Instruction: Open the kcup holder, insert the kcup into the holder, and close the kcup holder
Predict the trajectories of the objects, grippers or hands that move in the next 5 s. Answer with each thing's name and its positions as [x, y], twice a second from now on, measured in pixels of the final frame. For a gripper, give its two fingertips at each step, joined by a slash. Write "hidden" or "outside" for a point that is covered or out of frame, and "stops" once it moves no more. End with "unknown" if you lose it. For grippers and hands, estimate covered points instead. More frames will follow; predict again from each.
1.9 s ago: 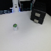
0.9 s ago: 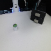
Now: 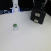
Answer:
black k-cup holder drawer: [38, 14] [38, 14] [38, 14] [38, 14] [38, 14] [38, 14] [38, 14] [38, 15] [38, 17] [37, 18] [37, 18]
robot gripper with teal pads: [34, 7]/[42, 9] [35, 9]/[42, 12] [35, 12]/[42, 14] [35, 14]/[41, 16] [35, 16]/[40, 17] [35, 16]/[40, 18] [35, 17]/[39, 19] [34, 19]/[39, 21] [33, 22]/[38, 24] [32, 25]/[38, 28] [31, 26]/[38, 32]

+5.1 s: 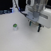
robot gripper with teal pads: [30, 26]/[38, 32] [28, 24]/[36, 31] [27, 21]/[31, 30] [24, 20]/[26, 29] [22, 20]/[23, 29] [19, 21]/[20, 30] [18, 23]/[18, 31] [16, 24]/[16, 32] [16, 22]/[16, 30] [16, 24]/[15, 31] [16, 26]/[15, 33]

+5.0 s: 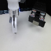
white k-cup with green lid: hidden hidden hidden hidden hidden [27, 9] [30, 9] [33, 9] [34, 10] [36, 10] [39, 10]
robot gripper with teal pads: [16, 26]/[15, 33] [16, 27]/[15, 29] [16, 24]/[16, 26] [19, 18]/[20, 21] [23, 13]/[25, 15] [26, 7]/[29, 9] [29, 7]/[32, 10] [32, 8]/[35, 10] [33, 9]/[36, 11] [34, 9]/[38, 10] [37, 9]/[41, 10]

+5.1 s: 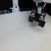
white k-cup with green lid: [40, 10] [38, 12] [38, 13] [38, 11] [38, 12] [39, 11] [38, 12] [38, 13] [38, 14] [37, 15] [37, 16]
robot gripper with teal pads: [38, 9]/[42, 10] [37, 10]/[41, 12] [36, 11]/[40, 13] [36, 10]/[40, 12] [36, 11]/[40, 13] [37, 10]/[41, 12] [36, 11]/[40, 13] [36, 12]/[40, 14] [36, 13]/[40, 15] [35, 13]/[41, 16] [35, 13]/[42, 15]

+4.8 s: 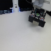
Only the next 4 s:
black k-cup holder drawer: [37, 18] [37, 18] [37, 18] [37, 18] [37, 18] [37, 18] [37, 18] [38, 17] [38, 15]
robot gripper with teal pads: [35, 13]/[42, 15] [34, 12]/[42, 15] [32, 13]/[41, 15] [31, 15]/[39, 19] [31, 20]/[40, 23] [32, 25]/[40, 27] [32, 26]/[40, 26] [35, 24]/[41, 23] [37, 22]/[43, 21]

